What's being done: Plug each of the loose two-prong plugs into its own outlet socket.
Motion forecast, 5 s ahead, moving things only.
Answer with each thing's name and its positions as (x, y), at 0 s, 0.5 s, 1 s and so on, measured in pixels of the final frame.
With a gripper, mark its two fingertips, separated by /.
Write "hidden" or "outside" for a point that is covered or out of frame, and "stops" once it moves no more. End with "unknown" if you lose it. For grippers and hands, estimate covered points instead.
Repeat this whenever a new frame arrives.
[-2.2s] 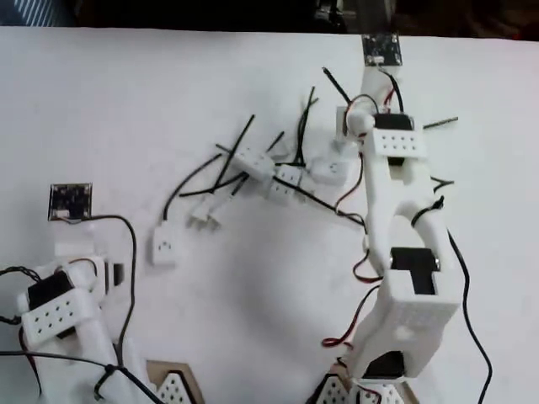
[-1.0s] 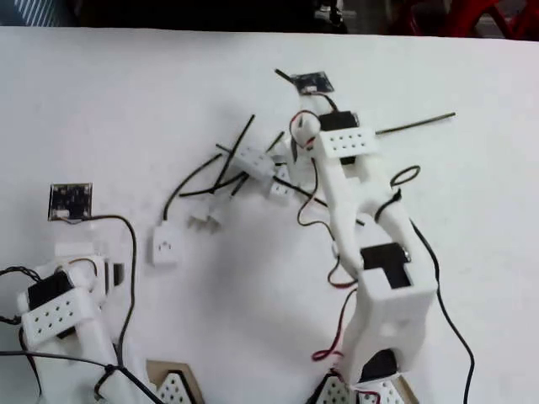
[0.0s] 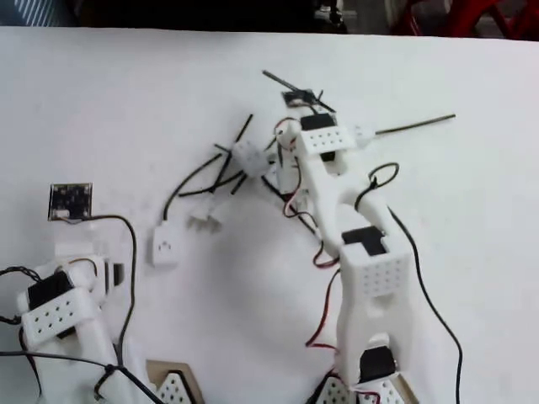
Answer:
right gripper: (286, 187)/(302, 183) (281, 222)/(295, 216) (276, 256)/(288, 249) (278, 272)/(294, 262) (282, 282)/(303, 269) (273, 293)/(295, 280) (272, 303)/(287, 292) (273, 290)/(285, 281) (281, 274)/(292, 266) (277, 280)/(289, 273) (273, 297)/(286, 288)

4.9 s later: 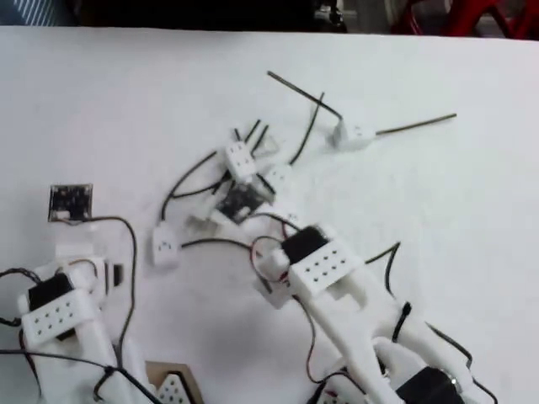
white plug with curved black cord: hidden hidden hidden (293, 279) (291, 281) (291, 280) hidden (226, 242) (216, 252) (234, 232) (249, 220)
left gripper: (123, 274)/(109, 276) (123, 274)/(109, 276) (123, 274)/(109, 276) (123, 274)/(109, 276) (123, 274)/(109, 276) (123, 274)/(109, 276) (121, 271)/(109, 274) (174, 217)/(152, 240) (208, 223)/(181, 244) (197, 229)/(173, 245) (182, 232)/(161, 241)
right gripper: (273, 298)/(286, 290) (275, 292)/(290, 282) (277, 286)/(295, 275) (280, 282)/(299, 271) (284, 285)/(297, 276) (284, 285)/(297, 276) (280, 274)/(291, 265) (219, 252)/(233, 243) (208, 263)/(223, 252) (224, 246)/(241, 236) (238, 235)/(256, 226)

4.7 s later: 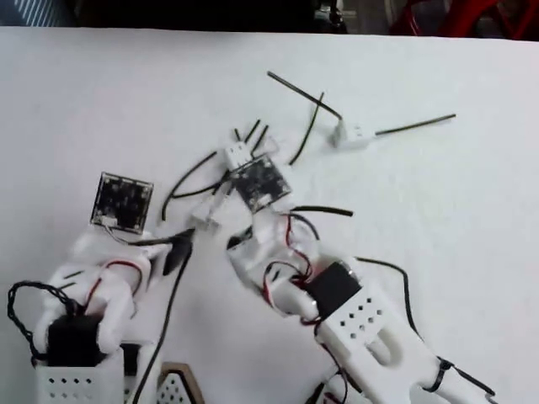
white socket with curved black cord: (165, 242) (157, 240) (150, 237) (138, 236) (125, 236) (123, 232) (122, 228) (118, 226) (109, 228) (102, 229) (108, 229)
white plug with curved black cord: (241, 224) (255, 218) (269, 211) (275, 209) stops
left gripper: (193, 231)/(170, 246) (175, 233)/(155, 238) (158, 234)/(139, 230) (144, 233)/(125, 216) (132, 232)/(112, 198) (134, 238)/(115, 204) (136, 243)/(118, 210) (134, 245)/(116, 212) (120, 232)/(95, 200) (110, 224)/(83, 195) (120, 239)/(109, 221)
right gripper: (231, 239)/(248, 229) (243, 232)/(261, 223) (256, 225)/(274, 218) (261, 222)/(280, 215) stops

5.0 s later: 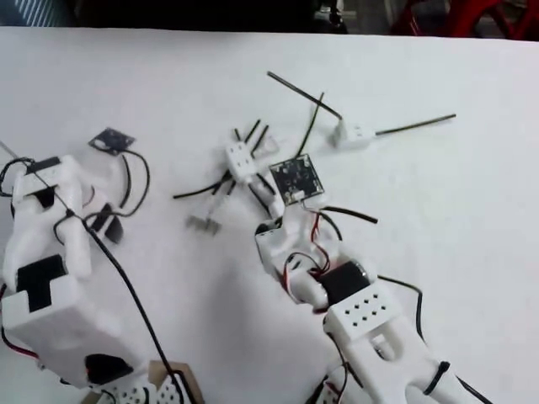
white socket with curved black cord: (108, 229) (133, 229) (158, 229) (163, 229) hidden hidden hidden (163, 229) stops
white plug with curved black cord: (275, 210) (275, 210) (275, 210) (237, 223) (169, 232) hidden hidden hidden hidden hidden hidden
left gripper: (120, 239)/(109, 221) (149, 238)/(138, 221) (179, 236)/(166, 221) (125, 231)/(108, 231) (117, 253)/(102, 255) (116, 256)/(102, 259) stops
right gripper: (262, 225)/(280, 218) (262, 225)/(280, 218) (262, 225)/(280, 218) (227, 237)/(244, 228) (161, 247)/(172, 235) (150, 246)/(160, 233) (152, 243)/(162, 231) (153, 241)/(163, 229) (152, 242)/(163, 228) (151, 245)/(163, 229) (150, 249)/(162, 233)

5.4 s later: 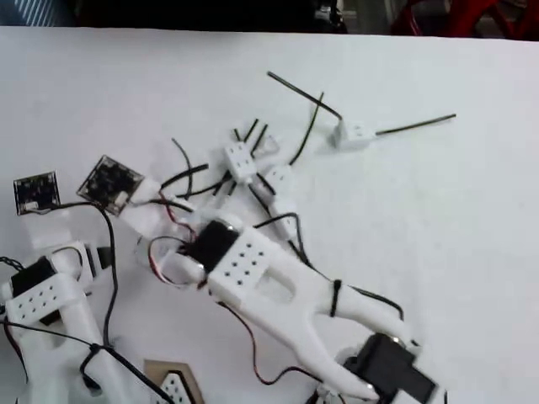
white socket with curved black cord: (167, 229) hidden hidden hidden hidden (328, 113) stops
joined white plug and socket: (354, 136) (354, 136) hidden hidden hidden (373, 157) stops
white two-prong plug with black cord: (202, 210) (202, 210) (202, 210) (202, 210) (202, 210) (202, 210) (200, 211) (198, 211) (193, 212) (189, 212) (187, 212)
right gripper: (148, 256)/(160, 241) (239, 159)/(255, 151) (329, 132)/(347, 130) (329, 127)/(352, 124) (296, 134)/(325, 129) (236, 177)/(262, 166) (218, 194)/(244, 181) (201, 210)/(227, 196) (199, 214)/(220, 203) (196, 219)/(213, 209) (204, 216)/(219, 207)

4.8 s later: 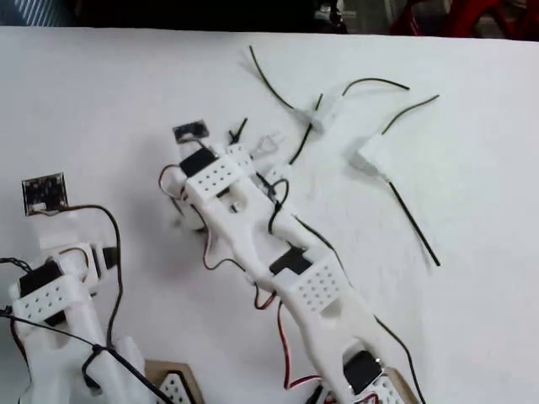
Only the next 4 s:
white two-prong plug with black cord: hidden (238, 215) (233, 284) (233, 284) (233, 284) (233, 284) (233, 284) (232, 291) (237, 296)
right gripper: (195, 222)/(209, 213) (219, 208)/(233, 199) (277, 205)/(301, 194) (255, 233)/(279, 220) (233, 261)/(257, 246) (211, 290)/(235, 272) (211, 290)/(234, 272) (210, 294)/(228, 279) (208, 295)/(226, 280)

